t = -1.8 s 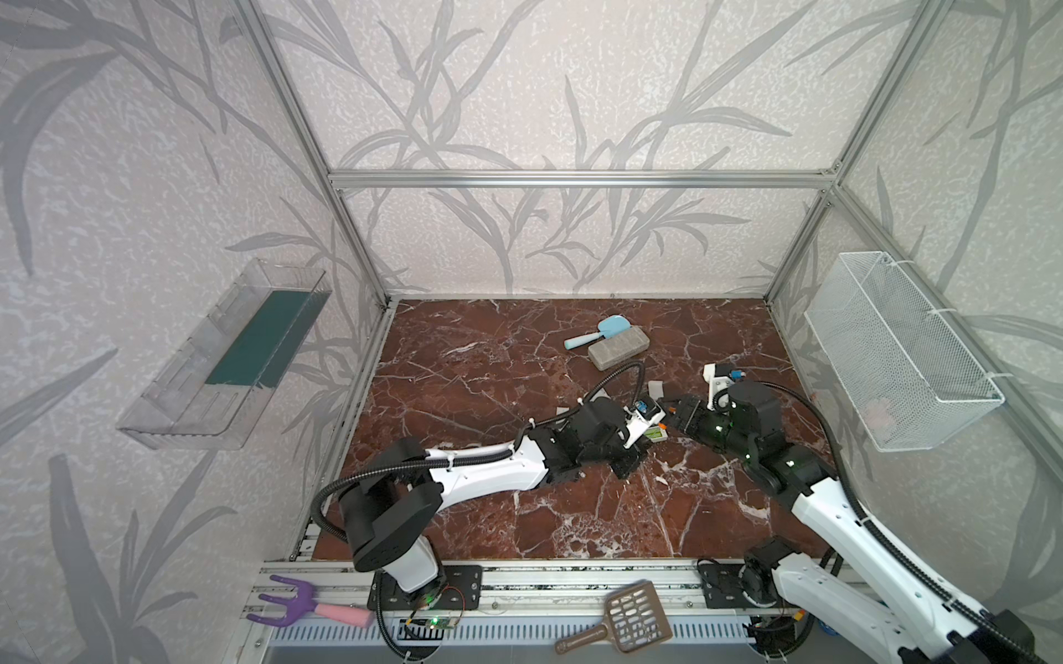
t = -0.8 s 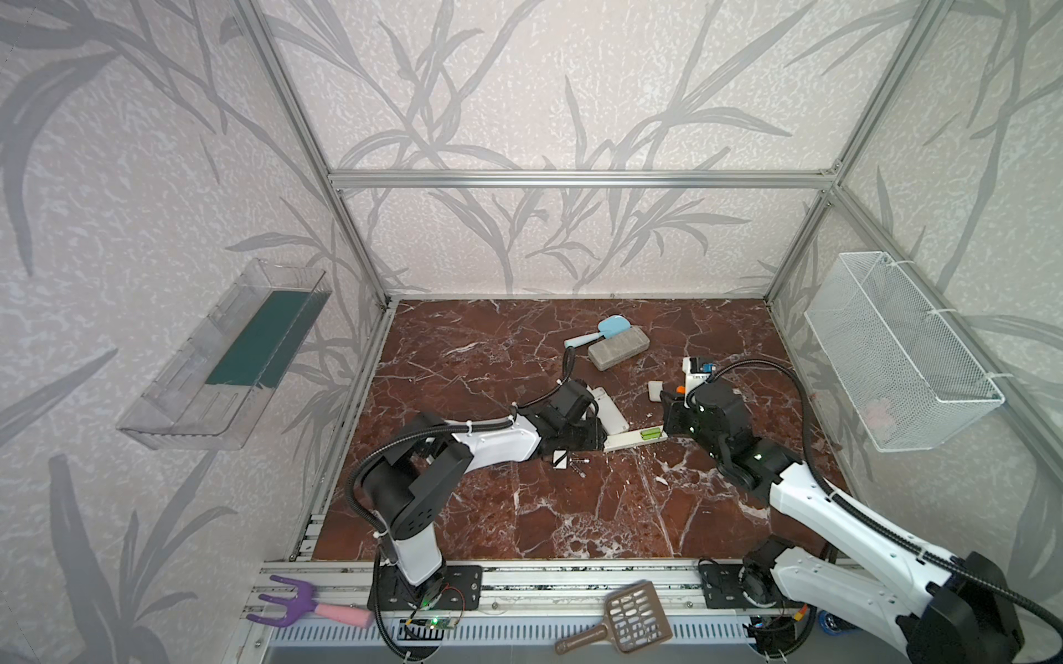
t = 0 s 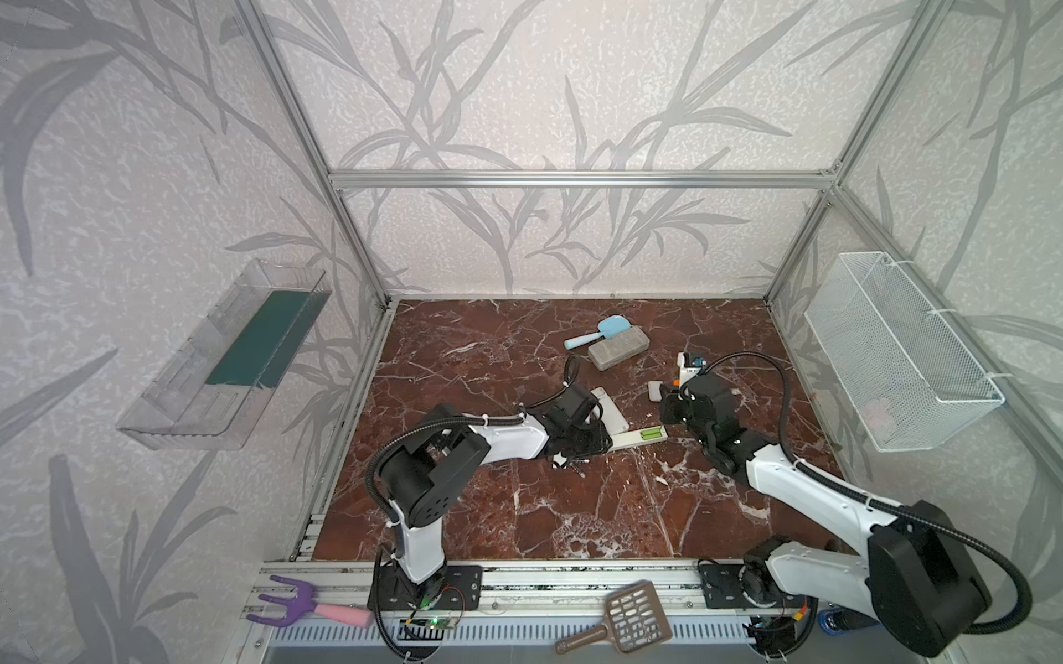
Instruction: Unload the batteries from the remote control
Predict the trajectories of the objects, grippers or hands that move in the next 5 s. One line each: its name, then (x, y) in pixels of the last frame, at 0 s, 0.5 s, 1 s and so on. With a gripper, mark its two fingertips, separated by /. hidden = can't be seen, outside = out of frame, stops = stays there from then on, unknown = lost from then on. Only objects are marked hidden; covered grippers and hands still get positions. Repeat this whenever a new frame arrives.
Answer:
green battery: (651, 432) (651, 432) (651, 432) (651, 432) (651, 432) (651, 432) (651, 432) (658, 445) stops
green battery: (651, 435) (651, 435) (651, 435) (651, 435) (651, 435) (651, 435) (651, 435) (658, 449) stops

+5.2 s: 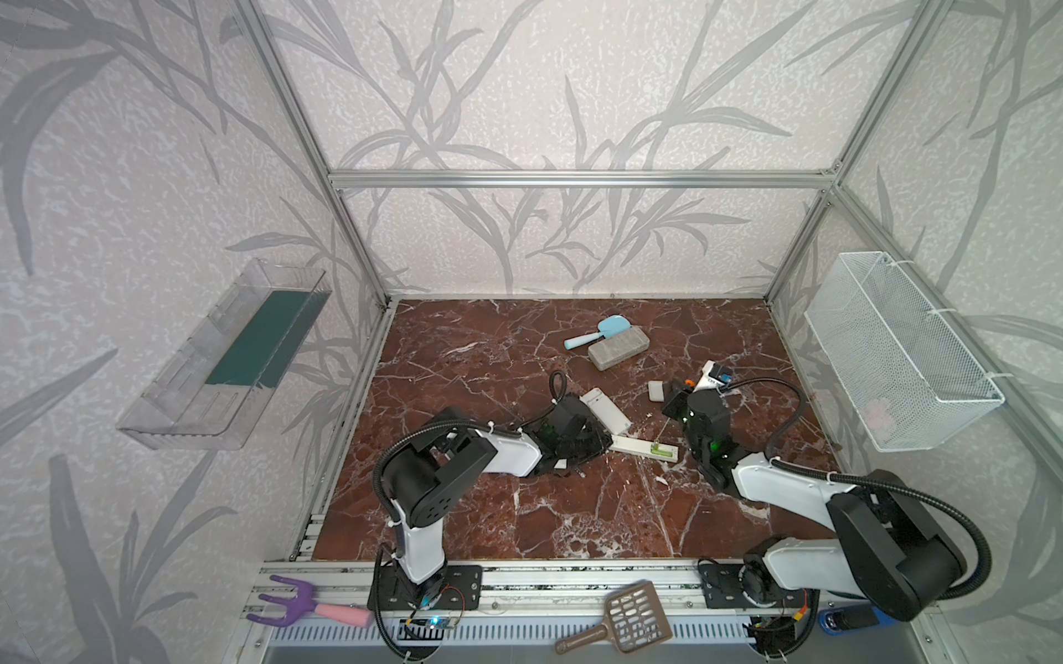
green battery: (661, 448) (661, 445) (652, 441) (644, 439) stops
green battery: (661, 452) (661, 448) (652, 445) (644, 442) stops
orange-handled screwdriver: (678, 407) (668, 398) (671, 386) (666, 383) (650, 394) (646, 397) (641, 403) (646, 406) stops
robot's left gripper: (608, 446)/(611, 444) (608, 445)/(610, 443) (600, 447)/(602, 446) (586, 450)/(592, 448) stops
robot's right gripper: (673, 379)/(680, 383) (660, 375)/(668, 378) (659, 363)/(668, 365) (659, 367)/(668, 368) (642, 375)/(651, 375) (639, 377)/(648, 376) (635, 383)/(644, 381) (637, 387)/(646, 386) (640, 385)/(649, 385) stops

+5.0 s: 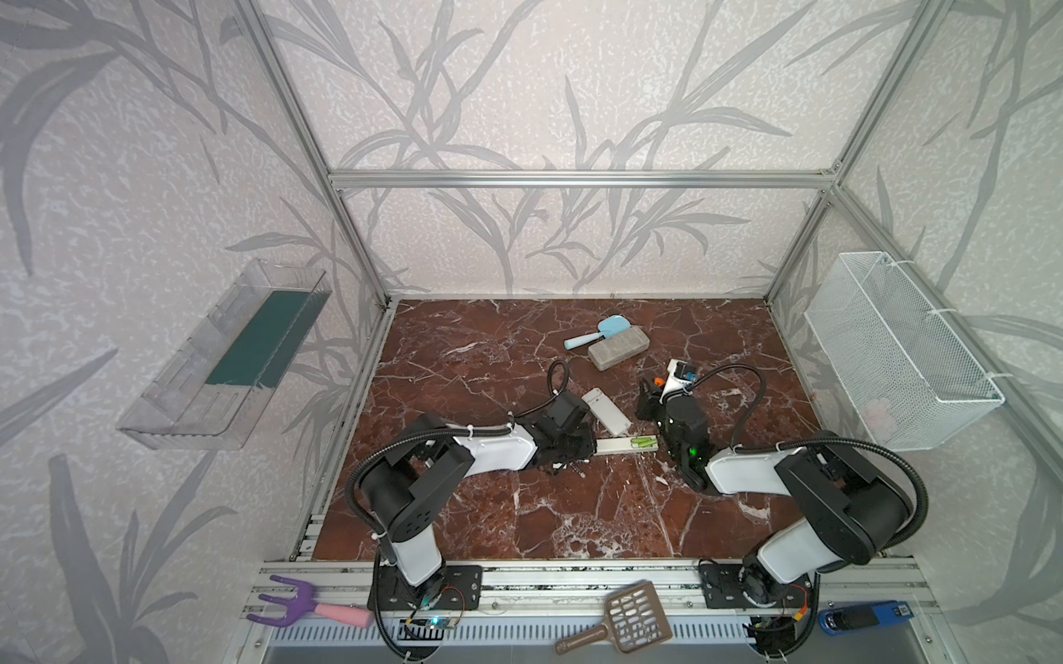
orange-handled screwdriver: (653, 402) (645, 402) (631, 409) stops
robot's right gripper: (643, 378)/(652, 379) (638, 375)/(647, 376) (618, 387)/(627, 385) (615, 390)/(624, 388) (609, 391)/(618, 388) (613, 390)/(622, 386) (624, 386)/(633, 383) (616, 387)/(625, 384) (610, 395)/(619, 391) (619, 389)/(627, 386) (625, 388)/(634, 384)

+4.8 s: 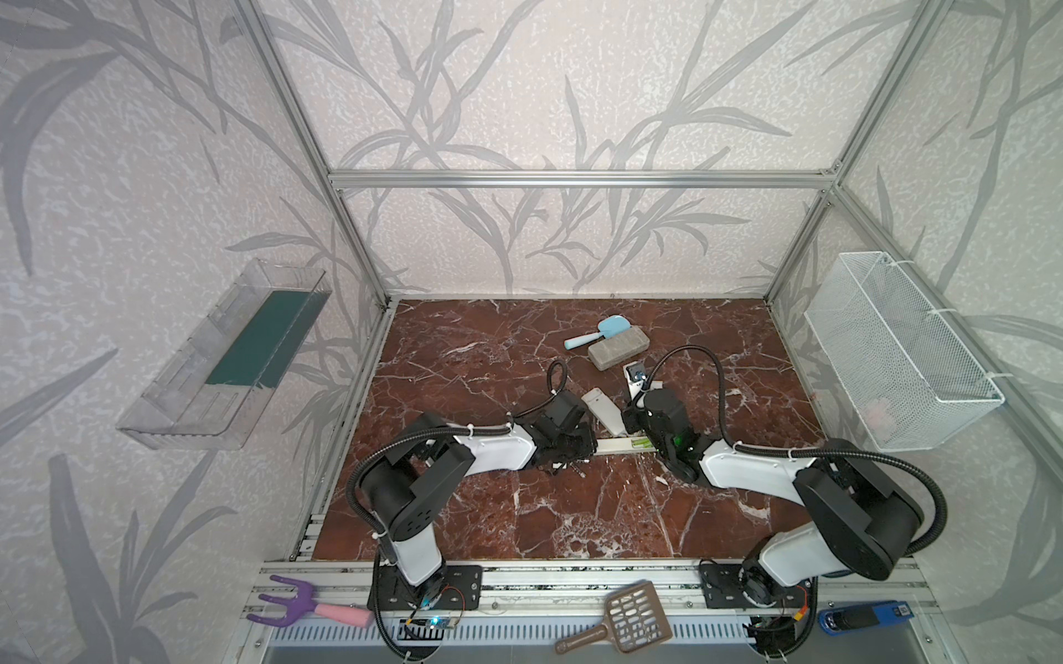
orange-handled screwdriver: (633, 412) (631, 412) (625, 415) (626, 407) (626, 405) (625, 406) (620, 410) (615, 415) (616, 410) (613, 410) (611, 417)
robot's right gripper: (625, 390)/(633, 386) (617, 392)/(625, 388) (610, 399)/(618, 394) (614, 386)/(622, 382) (611, 387)/(619, 383) (605, 389)/(613, 385) (598, 398)/(606, 393) (593, 401)/(600, 395) (600, 386)/(607, 380) (591, 386)/(598, 380) (591, 396)/(598, 390)

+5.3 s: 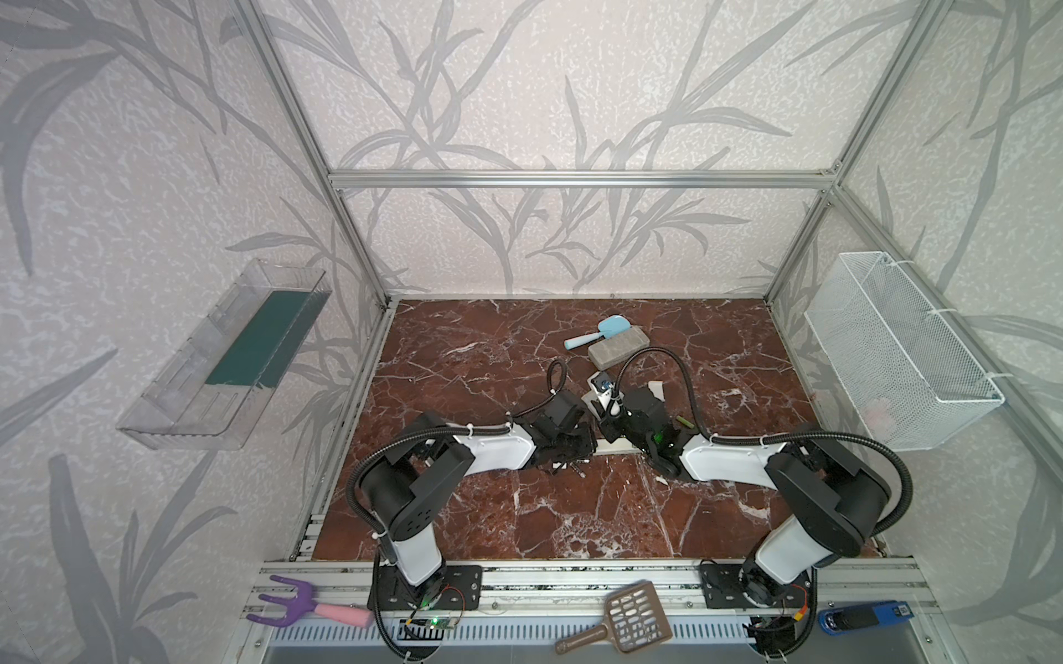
orange-handled screwdriver: (613, 420) (621, 415) (630, 408) (640, 402) (667, 395) (688, 395) (703, 400) (694, 375) (688, 369) (684, 365) (681, 362)
robot's left gripper: (590, 446)/(596, 444) (590, 446)/(595, 444) (589, 446)/(595, 445) (589, 447)/(594, 445) (585, 448)/(591, 447) (577, 449)/(591, 447) (577, 438)/(593, 438) (553, 416)/(570, 416) (526, 419)/(543, 419) (520, 420)/(537, 419) (513, 416)/(531, 416)
robot's right gripper: (593, 401)/(600, 395) (603, 394)/(610, 388) (612, 390)/(620, 385) (626, 387)/(634, 383) (662, 377)/(672, 376) (691, 360)/(701, 360) (696, 387)/(705, 385) (685, 365)/(694, 364) (681, 353)/(690, 351) (676, 357)/(690, 355) (675, 338)/(690, 335)

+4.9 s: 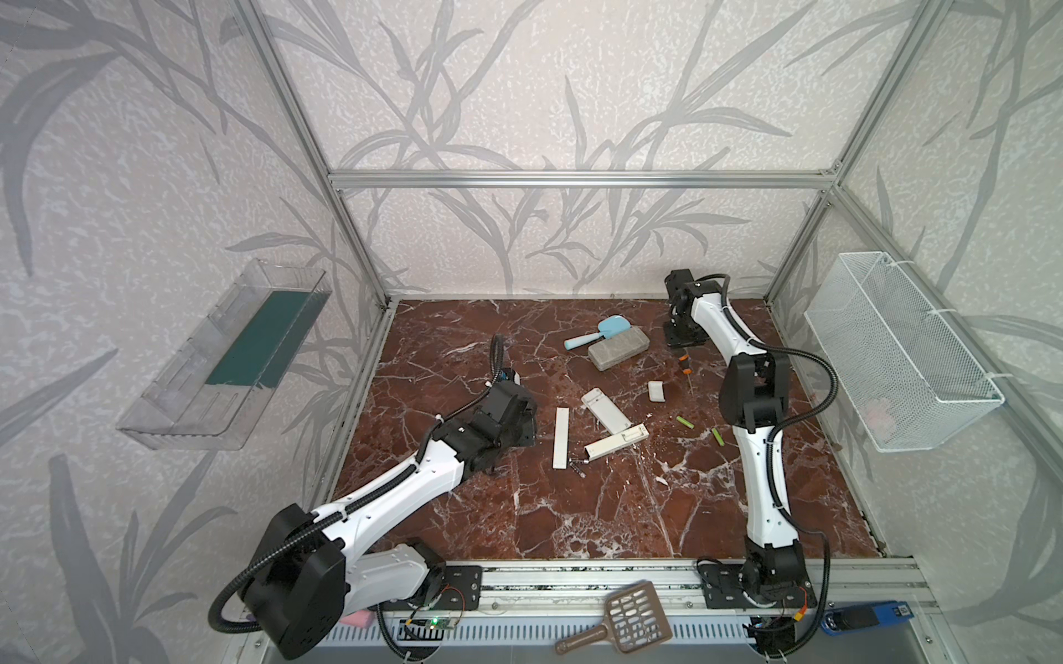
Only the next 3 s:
robot's left gripper: (515, 420)/(532, 419) (491, 386)/(514, 386) (438, 356)/(482, 353) (423, 379)/(465, 375) (417, 382)/(459, 378) stops
robot's right gripper: (676, 347)/(691, 345) (670, 343)/(687, 339) (684, 345)/(710, 340) (683, 379)/(725, 375) (688, 382)/(730, 377) (690, 391)/(732, 389) (688, 381)/(729, 380)

